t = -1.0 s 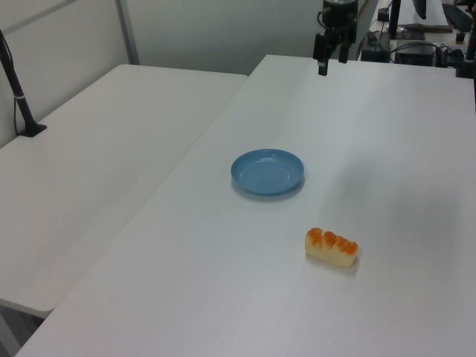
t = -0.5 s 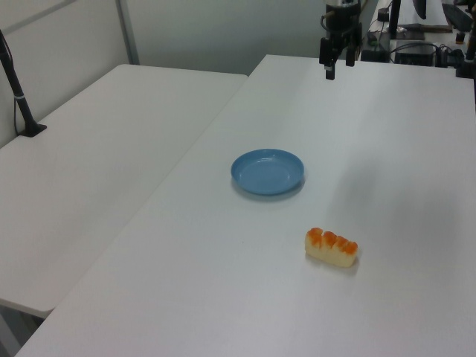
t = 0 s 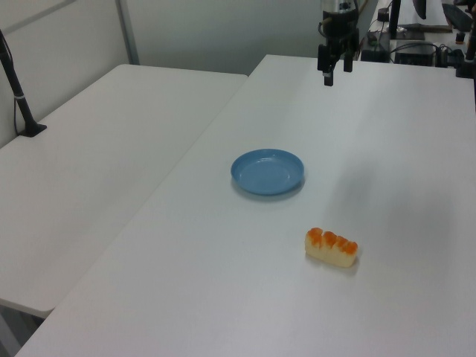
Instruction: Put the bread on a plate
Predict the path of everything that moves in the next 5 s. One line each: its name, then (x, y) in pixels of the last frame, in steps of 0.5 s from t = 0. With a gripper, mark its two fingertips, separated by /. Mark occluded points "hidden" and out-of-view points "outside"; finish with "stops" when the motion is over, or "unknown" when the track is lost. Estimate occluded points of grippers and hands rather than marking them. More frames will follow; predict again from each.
bread loaf with orange top: (331, 248) (331, 248) (331, 248) (331, 248) (334, 250) (338, 255) (342, 251) (346, 218) (337, 147) (317, 123) (295, 140)
gripper: (347, 73)/(329, 86) (342, 87)/(326, 102) (331, 117)/(315, 134) (316, 177)/(297, 198) (322, 226)/(304, 253) (335, 244)/(320, 272) (333, 255)/(330, 264) (343, 231)/(342, 234) (326, 145)/(325, 147) (314, 100)/(311, 103) (291, 131)/(287, 134)

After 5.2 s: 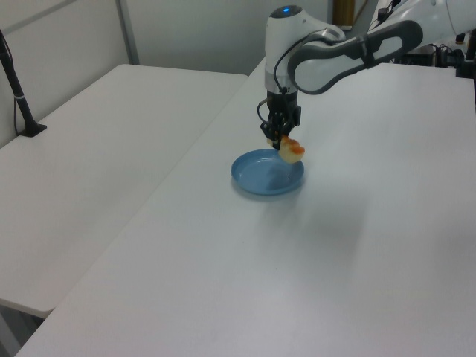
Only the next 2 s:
bread loaf with orange top: (286, 147) (275, 167) stops
gripper: (283, 145)/(277, 149) (278, 161)/(264, 170) (281, 132)/(257, 145) (322, 77)/(304, 91) (335, 64)/(319, 76)

